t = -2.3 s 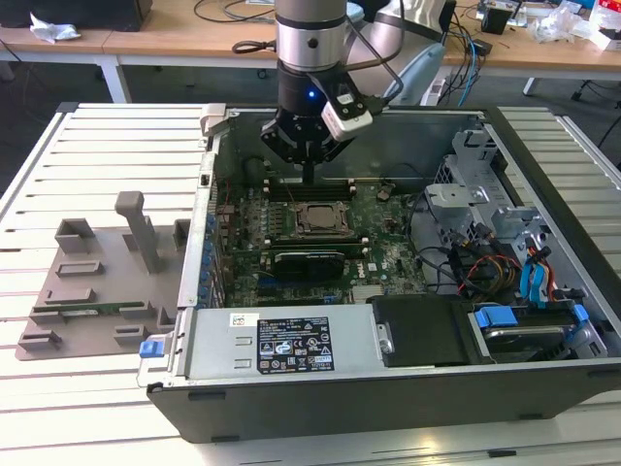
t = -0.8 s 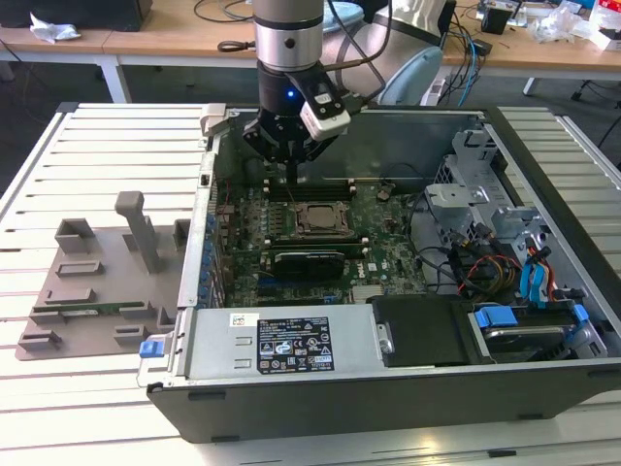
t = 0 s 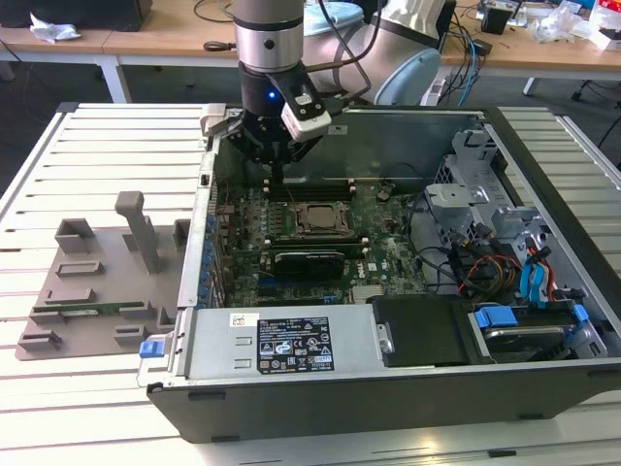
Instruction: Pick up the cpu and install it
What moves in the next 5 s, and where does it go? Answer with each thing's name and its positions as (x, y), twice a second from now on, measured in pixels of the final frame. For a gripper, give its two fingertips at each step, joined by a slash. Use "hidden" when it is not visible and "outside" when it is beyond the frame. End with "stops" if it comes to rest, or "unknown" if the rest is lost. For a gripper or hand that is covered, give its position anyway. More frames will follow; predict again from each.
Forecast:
thin metal CPU socket lever: (291, 194) (291, 194) (291, 194) (291, 194) (291, 194) (292, 194) (293, 194) (294, 194) (298, 193) (304, 194) (311, 194)
gripper: (279, 193)/(278, 193) (272, 193)/(271, 193) (267, 194)/(266, 194) (266, 191)/(266, 191) (270, 189)/(270, 189) (276, 188)/(276, 188) (280, 188)/(280, 188) (287, 187)/(287, 187) (292, 187)/(291, 187) (299, 187)/(299, 187) (301, 189)/(301, 189)

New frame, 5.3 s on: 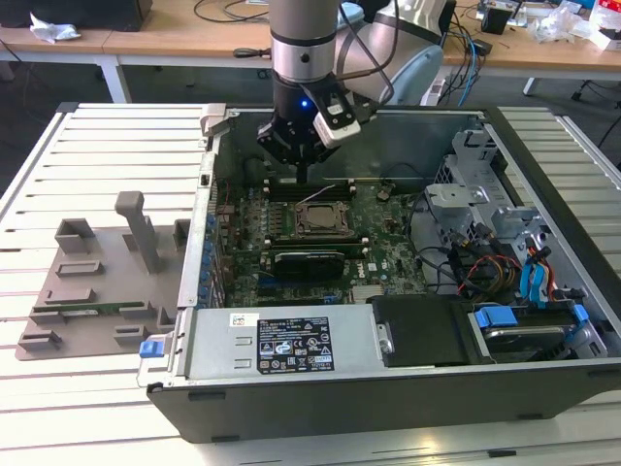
gripper: (301, 190)/(301, 190) (301, 193)/(301, 193) (301, 190)/(301, 190) (303, 192)/(302, 192) (306, 196)/(306, 196) (311, 200)/(311, 200) (317, 205)/(316, 205) (322, 207)/(321, 207) stops

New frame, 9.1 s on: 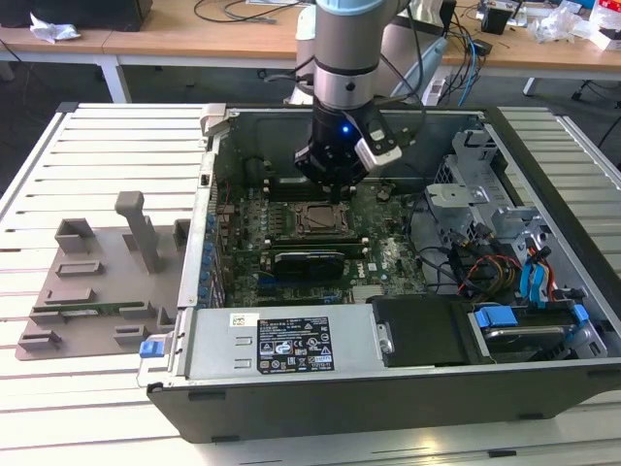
gripper: (333, 210)/(332, 210) (333, 207)/(333, 207) (333, 205)/(333, 205) (334, 203)/(334, 203) (334, 200)/(334, 200) (335, 196)/(335, 196) (336, 192)/(336, 192) stops

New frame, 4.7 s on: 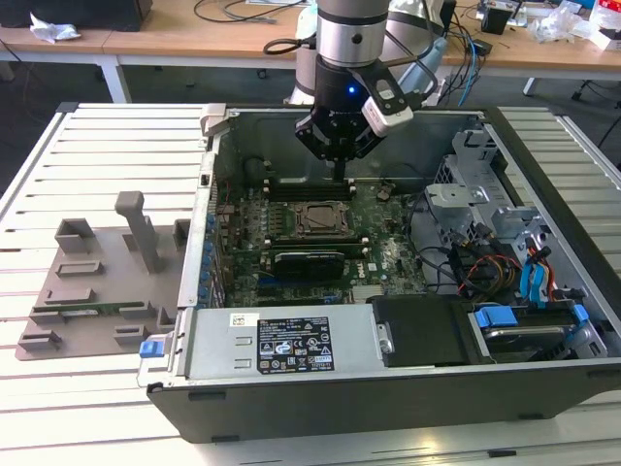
gripper: (336, 189)/(336, 189) (337, 192)/(336, 192) (338, 198)/(338, 198) (338, 201)/(338, 201) (339, 202)/(338, 202) (339, 204)/(338, 205) (339, 207)/(339, 207) (339, 211)/(339, 211) (337, 218)/(337, 218) (336, 221)/(335, 221) (336, 225)/(336, 225)

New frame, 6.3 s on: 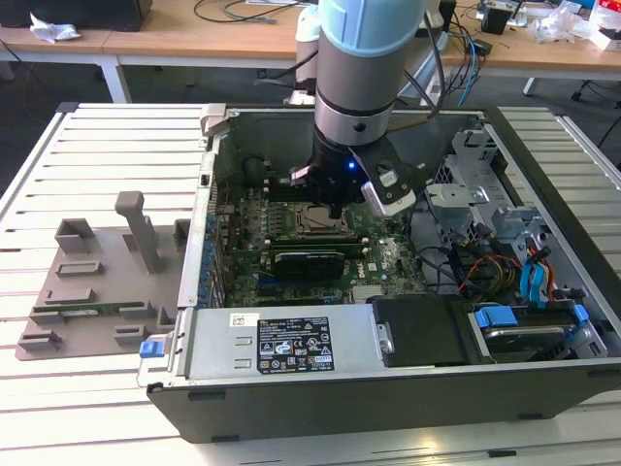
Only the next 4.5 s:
gripper: (334, 225)/(334, 225) (334, 227)/(333, 227) (333, 231)/(333, 231) (325, 235)/(324, 235) (313, 239)/(313, 239) (307, 242)/(307, 242) (295, 245)/(295, 245) stops

